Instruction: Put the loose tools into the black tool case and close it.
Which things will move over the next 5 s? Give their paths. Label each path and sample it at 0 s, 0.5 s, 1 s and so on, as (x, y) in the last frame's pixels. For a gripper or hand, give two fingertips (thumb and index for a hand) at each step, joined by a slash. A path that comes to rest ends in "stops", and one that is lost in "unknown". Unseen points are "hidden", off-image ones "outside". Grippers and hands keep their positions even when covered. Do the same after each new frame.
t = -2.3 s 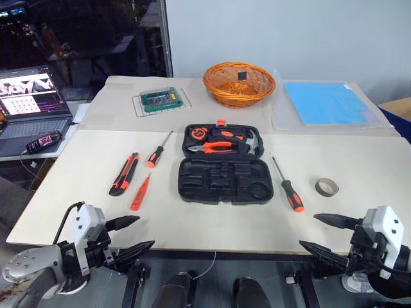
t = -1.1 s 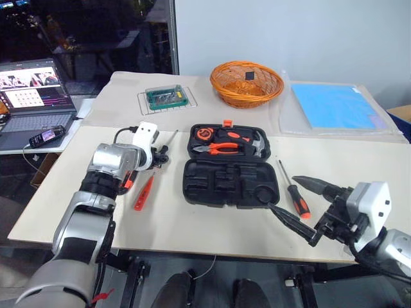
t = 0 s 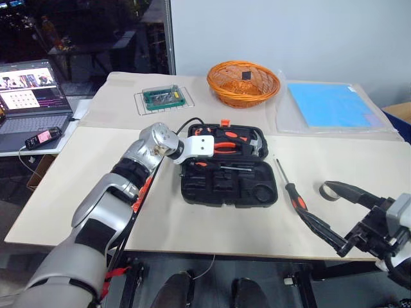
long black and orange screwdriver: (291, 187) (290, 187) (291, 187) (291, 187) (290, 187) (266, 178) (229, 171) (235, 172) (232, 174) stops
left gripper: (200, 162)/(198, 167) (201, 159)/(197, 165) (207, 161)/(204, 166) (216, 160)/(218, 171) (219, 166)/(226, 189) (201, 177)/(210, 203) (175, 185)/(185, 211) (174, 186)/(185, 212) (174, 186)/(185, 211) (159, 182)/(173, 202) (125, 182)/(145, 193)
right gripper: (324, 182)/(295, 208) (322, 183)/(294, 209) (322, 183)/(293, 207) (319, 184)/(290, 199) (310, 193)/(293, 199) (286, 183)/(279, 189) (253, 167)/(252, 175) (258, 168)/(256, 175) (247, 163)/(246, 170) (240, 168)/(238, 174) (235, 170)/(228, 190)

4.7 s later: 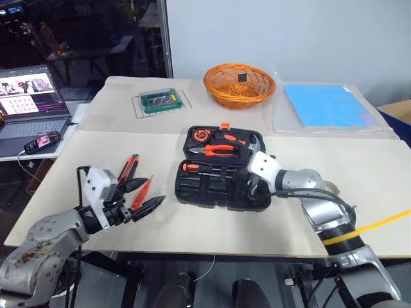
orange voltage tester pen: (141, 194) (140, 195) (141, 194) (167, 189) (201, 181) (212, 178) (207, 178) (205, 177) (207, 179) stops
left gripper: (148, 179)/(166, 196) (109, 185)/(131, 192) (130, 196)/(152, 203) (158, 191)/(167, 197) (190, 179)/(191, 185) (201, 174)/(199, 181) (198, 171)/(195, 180) (198, 170)/(193, 180) (197, 162)/(196, 174) (205, 172)/(202, 179) (191, 173)/(190, 177)
right gripper: (239, 172)/(236, 177) (232, 168)/(223, 199) (239, 178)/(233, 214) (265, 182)/(252, 215) (294, 183)/(276, 214) (306, 185)/(285, 214) (305, 185)/(283, 215) (304, 183)/(282, 213) (300, 183)/(279, 214) (295, 181)/(276, 212) (292, 179)/(273, 210)

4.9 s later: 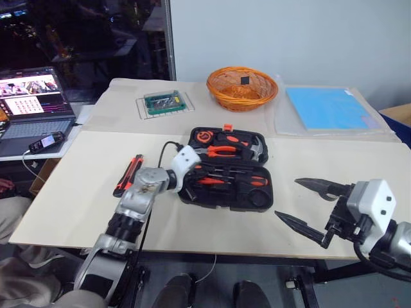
black and orange utility knife: (128, 176) (132, 173) (143, 163) (213, 188) (215, 194) (215, 198) (218, 199) (214, 199) stops
roll of black tape: (330, 191) (334, 194) (335, 194) (334, 193) (333, 193) (331, 192) (334, 194) (330, 191) (322, 191) (281, 184) (265, 193)
left gripper: (207, 173)/(202, 178) (126, 172)/(143, 171) (136, 167)/(151, 171) (204, 180)/(202, 197) (204, 184)/(202, 197) (207, 186)/(209, 192) (220, 192)/(222, 197) (250, 171)/(252, 182) (241, 172)/(248, 195) (209, 184)/(215, 207) (200, 187)/(205, 210)
right gripper: (294, 180)/(274, 211) (284, 175)/(266, 207) (283, 179)/(267, 211) (301, 184)/(282, 217) (300, 189)/(281, 222) (300, 187)/(281, 219) (320, 191)/(294, 215) (328, 186)/(309, 198) (319, 187)/(312, 194) (280, 179)/(274, 190) (264, 189)/(260, 198)
human hand: (12, 183)/(13, 188) (13, 173)/(12, 181) outside outside (12, 243)/(12, 254) (27, 252)/(38, 260) (15, 247)/(30, 255) (5, 244)/(10, 250) outside outside outside

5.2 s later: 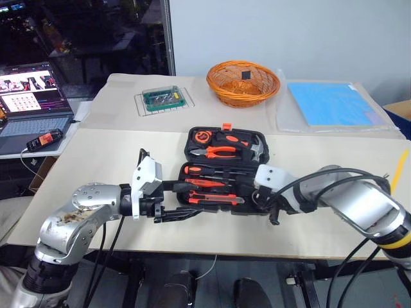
short black and orange screwdriver: (215, 172) (214, 173) (211, 173) (210, 170) (214, 156) (213, 151) hidden hidden hidden hidden hidden
long black and orange screwdriver: (237, 182) (233, 183) (232, 183) (231, 178) (236, 162) (236, 157) hidden hidden hidden hidden hidden
orange voltage tester pen: (206, 183) (204, 184) (202, 183) (201, 180) (207, 166) (207, 160) hidden hidden hidden hidden hidden
black and orange utility knife: (215, 198) (211, 200) (209, 199) (209, 195) (217, 179) (218, 173) hidden hidden hidden hidden hidden
roll of black tape: (261, 198) (257, 205) (255, 205) (254, 200) (260, 179) (260, 174) hidden hidden hidden hidden hidden
black tool case: (227, 171) (225, 174) (222, 172) (222, 167) (228, 145) (227, 150) (220, 170) (221, 160) (217, 146) stops
left gripper: (198, 187)/(203, 210) (193, 170)/(199, 186) (193, 140)/(192, 145) (189, 140)/(188, 147) (187, 127)/(186, 134) (176, 142)/(176, 151) (161, 176)/(165, 193) (184, 171)/(191, 196) (203, 155)/(211, 176) stops
right gripper: (259, 194)/(257, 203) (254, 190)/(250, 201) (261, 150)/(259, 154) (263, 143)/(262, 149) (270, 123)/(268, 132) (280, 145)/(277, 152) (279, 184)/(272, 192) (254, 172)/(250, 180) (248, 146)/(240, 154) (246, 158)/(229, 167) (238, 152)/(225, 161)

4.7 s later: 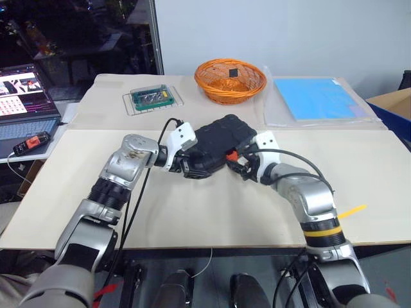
black tool case: (215, 146) (214, 146) (214, 146) (210, 146) (207, 147) stops
left gripper: (205, 155)/(211, 175) (203, 155)/(210, 175) (203, 155)/(210, 175) (204, 157)/(211, 175) (204, 158)/(211, 176) (202, 156)/(210, 174) (201, 155)/(209, 172) (200, 155)/(209, 171) (200, 155)/(208, 172) (199, 157)/(207, 174) (195, 157)/(205, 175)
right gripper: (240, 153)/(226, 162) (236, 151)/(225, 161) (235, 153)/(225, 162) (229, 154)/(217, 166) (223, 156)/(209, 171) (226, 153)/(217, 164) (226, 150)/(220, 159) (226, 147)/(221, 154) (224, 145)/(219, 151) (223, 147)/(217, 153) (231, 141)/(223, 150)

